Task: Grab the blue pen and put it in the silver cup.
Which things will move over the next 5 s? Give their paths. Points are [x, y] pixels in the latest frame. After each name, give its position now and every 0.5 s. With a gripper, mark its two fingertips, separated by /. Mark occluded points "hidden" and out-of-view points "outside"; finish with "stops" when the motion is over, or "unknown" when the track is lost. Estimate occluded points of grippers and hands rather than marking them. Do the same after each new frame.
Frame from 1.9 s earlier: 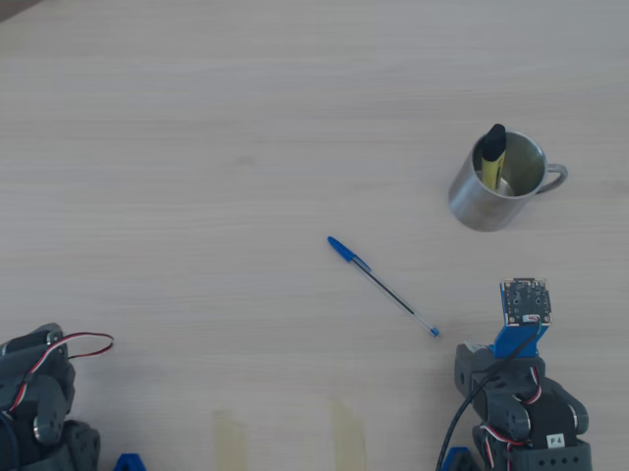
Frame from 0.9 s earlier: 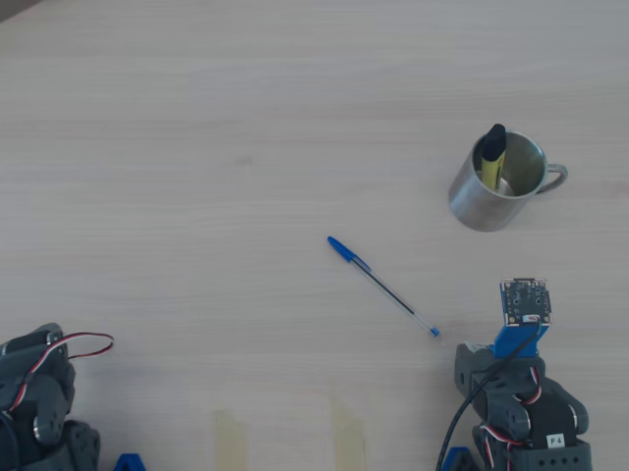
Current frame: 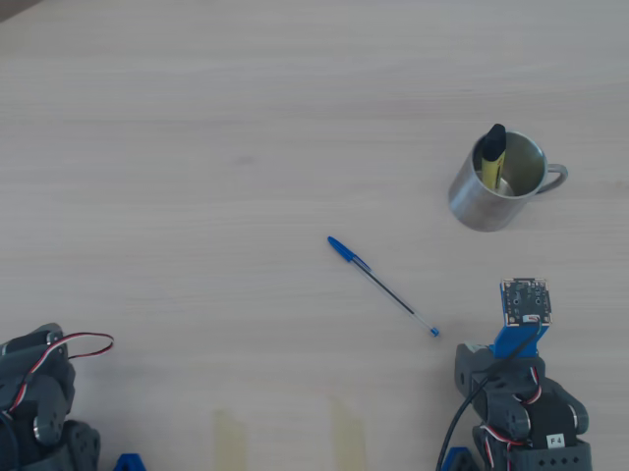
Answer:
gripper: [468, 339]/[469, 339] [468, 339]/[469, 339] [462, 344]/[474, 352] [451, 330]/[466, 336] [429, 307]/[445, 310] [418, 300]/[435, 302] [399, 294]/[426, 296] [396, 300]/[424, 303] [396, 301]/[423, 303] [395, 301]/[423, 303] [386, 280]/[413, 281]

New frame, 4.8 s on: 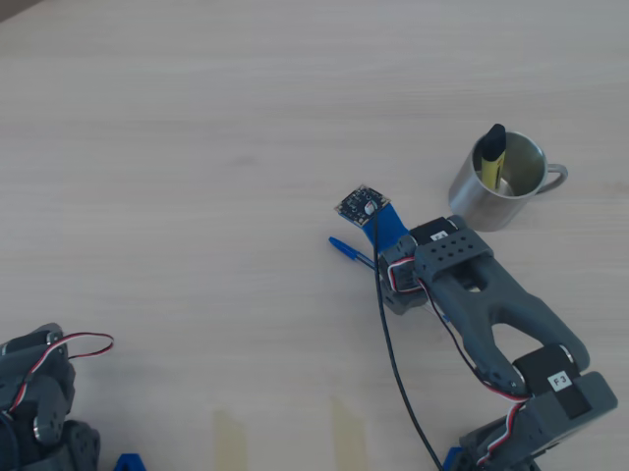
blue ballpoint pen: [389, 279] [389, 279] [389, 279] [389, 279] [389, 279] [389, 280] [388, 280] [385, 278] [384, 275] [374, 260] [357, 236]
gripper: [394, 299]/[422, 301] [384, 278]/[411, 278] [384, 278]/[411, 277] [385, 279]/[410, 276] [383, 280]/[394, 278] [385, 279]/[390, 278] [385, 278]/[388, 278] [385, 278]/[388, 278] [379, 271]/[382, 270] [370, 255]/[373, 254] [363, 226]/[366, 226]

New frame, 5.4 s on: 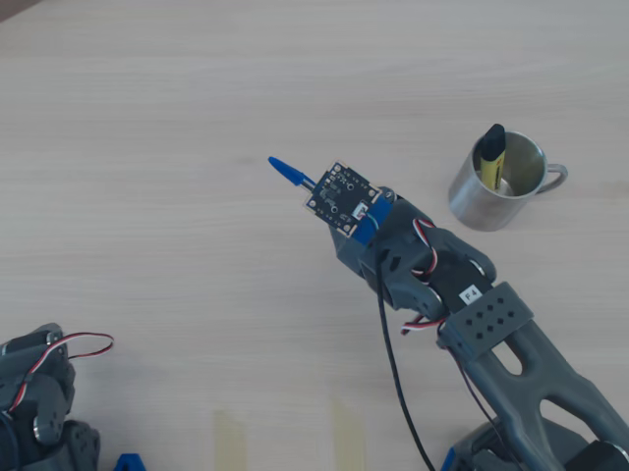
blue ballpoint pen: [331, 201] [303, 167] [337, 130] [376, 92] [412, 65] [446, 49] [480, 41] [497, 59] [501, 70] [498, 81] [496, 92]
gripper: [328, 193]/[331, 193] [300, 152]/[303, 151] [319, 105]/[322, 105] [378, 78]/[381, 79] [415, 67]/[418, 68] [448, 45]/[450, 46] [483, 39]/[485, 40] [503, 62]/[505, 63] [503, 71]/[505, 72] [511, 82]/[513, 84] [497, 93]/[499, 95]

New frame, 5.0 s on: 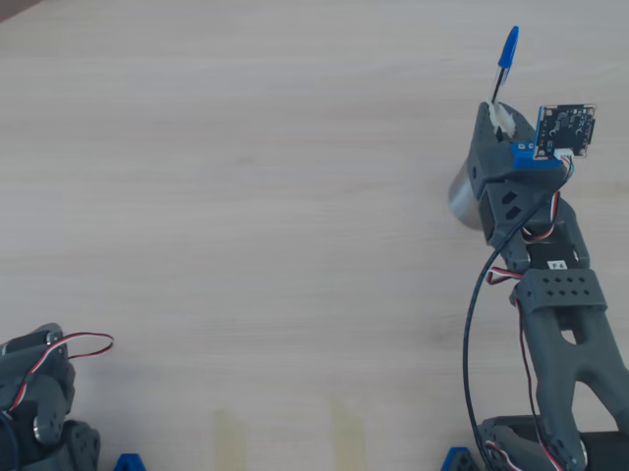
blue ballpoint pen: [496, 92] [494, 96] [493, 112] [503, 113] [516, 113] [523, 114] [521, 120] [517, 130] [513, 138] [508, 144] [502, 150]
gripper: [497, 93]/[499, 95] [493, 105]/[495, 107] [493, 118]/[496, 120] [496, 118]/[498, 120] [525, 119]/[527, 121] [526, 119]/[528, 121] [519, 136]/[521, 138] [518, 139]/[520, 140] [518, 139]/[520, 140] [518, 138]/[525, 145] [524, 129]/[553, 152]

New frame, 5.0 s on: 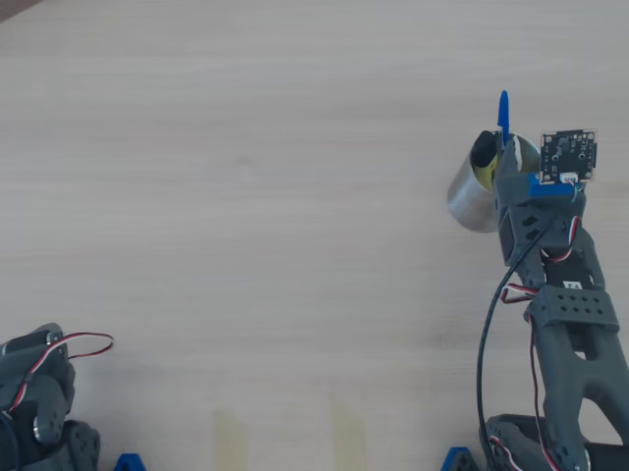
gripper: [524, 129]/[553, 152] [521, 120]/[549, 145] [511, 114]/[537, 139] [499, 129]/[526, 151] [503, 152]/[530, 171] [498, 180]/[524, 197] [494, 201]/[520, 219] [491, 217]/[517, 235] [481, 257]/[507, 279] [474, 297]/[503, 323] [471, 337]/[502, 365]

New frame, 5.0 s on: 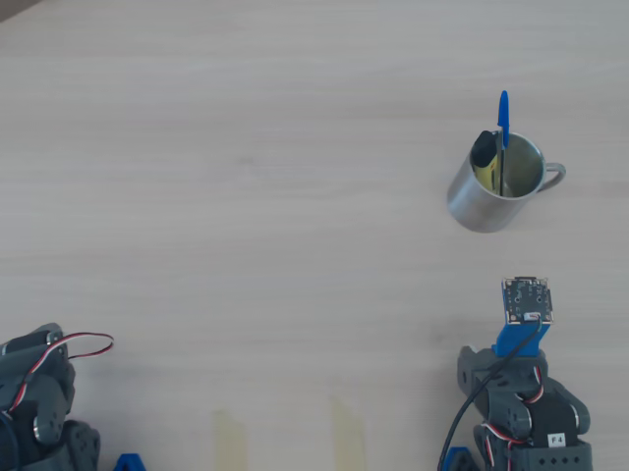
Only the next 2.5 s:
gripper: [471, 337]/[502, 365] [471, 337]/[502, 365] [471, 338]/[473, 339] stops

